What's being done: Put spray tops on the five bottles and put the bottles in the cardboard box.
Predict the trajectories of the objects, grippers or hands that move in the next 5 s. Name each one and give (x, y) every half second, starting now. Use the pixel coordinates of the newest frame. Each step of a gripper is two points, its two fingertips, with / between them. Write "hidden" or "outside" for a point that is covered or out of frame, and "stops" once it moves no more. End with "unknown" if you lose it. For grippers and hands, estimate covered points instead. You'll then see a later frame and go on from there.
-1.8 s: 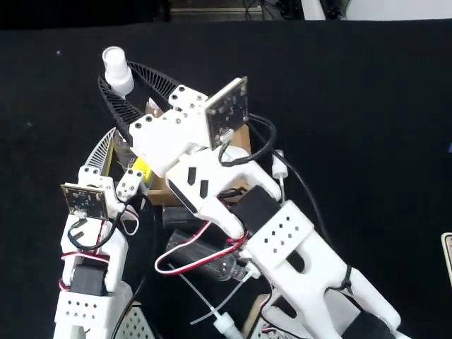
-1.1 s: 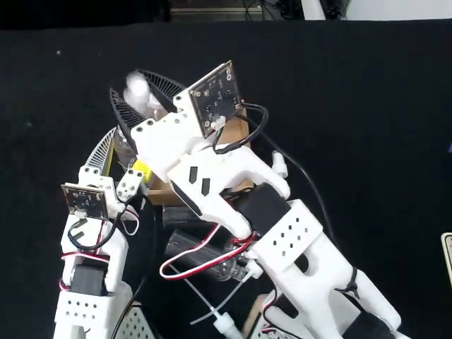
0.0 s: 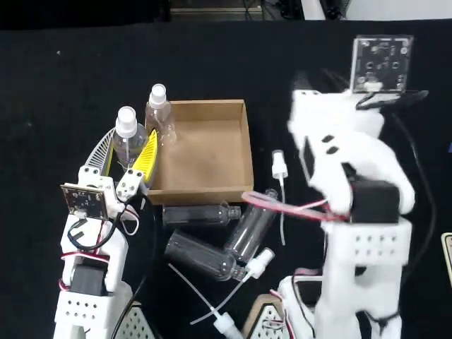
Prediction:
clear plastic bottle: (131, 150) (131, 150) (131, 150) (132, 149) (138, 145) (144, 141) (148, 138) (151, 136) (154, 139) (157, 147) (158, 147)
white spray top: (126, 128) (126, 128) (126, 128) (127, 127) (130, 123) (133, 118) (137, 114) (143, 108) (148, 110) (151, 118) (152, 118)
left gripper: (117, 127)/(155, 130) (117, 127)/(155, 130) (117, 127)/(155, 130) (117, 127)/(155, 129) (121, 124)/(159, 124) (124, 121)/(163, 120) (129, 118)/(167, 116) (135, 116)/(172, 114) (140, 119)/(175, 118) (143, 126)/(176, 126) (144, 127)/(177, 126)
right gripper: (297, 73)/(306, 72) (297, 95)/(306, 93) (297, 117)/(306, 114) (297, 134)/(306, 132) stops

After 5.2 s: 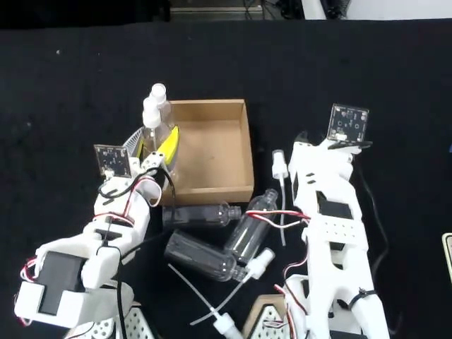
left gripper: (144, 127)/(177, 126) (145, 128)/(177, 127) (145, 129)/(177, 129) (138, 129)/(171, 126) (140, 129)/(175, 128) (140, 131)/(177, 130) (139, 133)/(177, 132) (135, 130)/(174, 129) (130, 138)/(172, 136) (112, 143)/(157, 141) (98, 137)/(145, 131)

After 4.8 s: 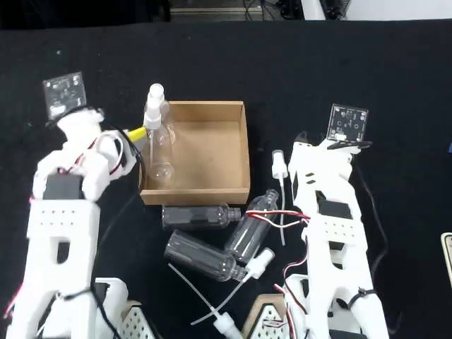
clear plastic bottle: (157, 150) (157, 150) (157, 150) (155, 149) (155, 148) (155, 148) (155, 148) (155, 148) (164, 153) (172, 158) (183, 162)
white spray top: (152, 120) (152, 120) (152, 120) (146, 119) (141, 119) stops
left gripper: (98, 135)/(145, 129) (97, 141)/(144, 134) (116, 154)/(160, 153) (118, 151)/(162, 150) (119, 158)/(162, 160) (115, 149)/(160, 148) (121, 150)/(165, 150) (134, 150)/(177, 153) (135, 149)/(178, 150) (135, 147)/(178, 147) (119, 151)/(161, 147)

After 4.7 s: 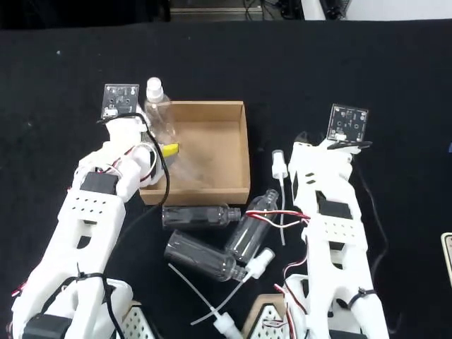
clear plastic bottle: (176, 160) (188, 164) (201, 167) (206, 169) (206, 169) (206, 169) hidden hidden hidden hidden hidden
white spray top: (142, 119) (143, 122) (144, 125) (144, 126) (144, 126) (144, 126) (143, 126) (143, 126) (138, 130) (131, 135) (128, 137)
left gripper: (136, 146)/(178, 146) (108, 154)/(150, 148) (81, 161)/(123, 150) (65, 167)/(106, 152) (57, 171)/(96, 154) (48, 175)/(86, 156) (45, 177)/(82, 157) stops
right gripper: (297, 134)/(305, 131) (285, 138)/(299, 133) (274, 142)/(292, 134) (255, 151)/(276, 138) (231, 163)/(254, 145) (207, 175)/(232, 153) (197, 180)/(222, 155) (198, 180)/(221, 156) (199, 176)/(222, 154) (199, 171)/(224, 149) (195, 163)/(223, 141)

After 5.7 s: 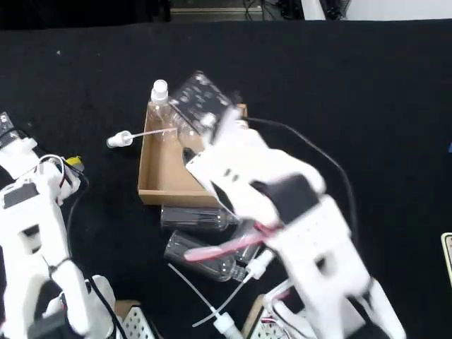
clear plastic bottle: hidden hidden (259, 144) (258, 146) (258, 146) (258, 146) (258, 146) (257, 147) (256, 148) (245, 149) (242, 152)
white spray top: (129, 137) (129, 137) (129, 137) (126, 140) (123, 144) hidden hidden (107, 154) (67, 149) (63, 75) (156, 28)
left gripper: (44, 179)/(81, 158) (60, 173)/(95, 152) (77, 163)/(111, 143) (86, 156)/(120, 138) (83, 161)/(117, 145) (86, 169)/(117, 156) (89, 177)/(117, 167) (94, 170)/(109, 169) (67, 149)/(81, 152) (59, 73)/(88, 74) (148, 15)/(186, 21)
right gripper: (184, 149)/(219, 127) (217, 146)/(253, 125) (235, 146)/(273, 126) (234, 149)/(272, 129) (234, 149)/(272, 129) (234, 149)/(272, 129) (234, 149)/(272, 129) (234, 150)/(271, 130) (234, 150)/(271, 130) (225, 151)/(262, 132) (223, 154)/(260, 134)

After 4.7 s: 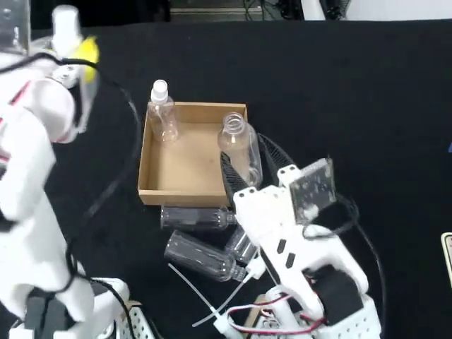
clear plastic bottle: (240, 150) (244, 154) (244, 154) (244, 154) (244, 154) (246, 149) (250, 127) (231, 129) (229, 139) (226, 129) (223, 127)
white spray top: (66, 39) (215, 21) (223, 33) (230, 45) (237, 74) (234, 107) (252, 92) (229, 95) (223, 106) (222, 96) (220, 97)
left gripper: (59, 37)/(95, 37) (207, 0)/(247, 11) (215, 16)/(252, 27) (223, 33)/(258, 44) (228, 64)/(267, 78) (183, 83)/(251, 107) (56, 94)/(121, 93) (57, 153)/(103, 137) (72, 160)/(113, 148) stops
right gripper: (221, 151)/(258, 133) (225, 155)/(261, 135) (225, 155)/(261, 135) (225, 155)/(261, 135) (225, 155)/(261, 135) (227, 150)/(264, 131) (232, 127)/(271, 112) (214, 122)/(248, 110) (212, 134)/(244, 124) (210, 121)/(242, 111) (208, 120)/(238, 109)

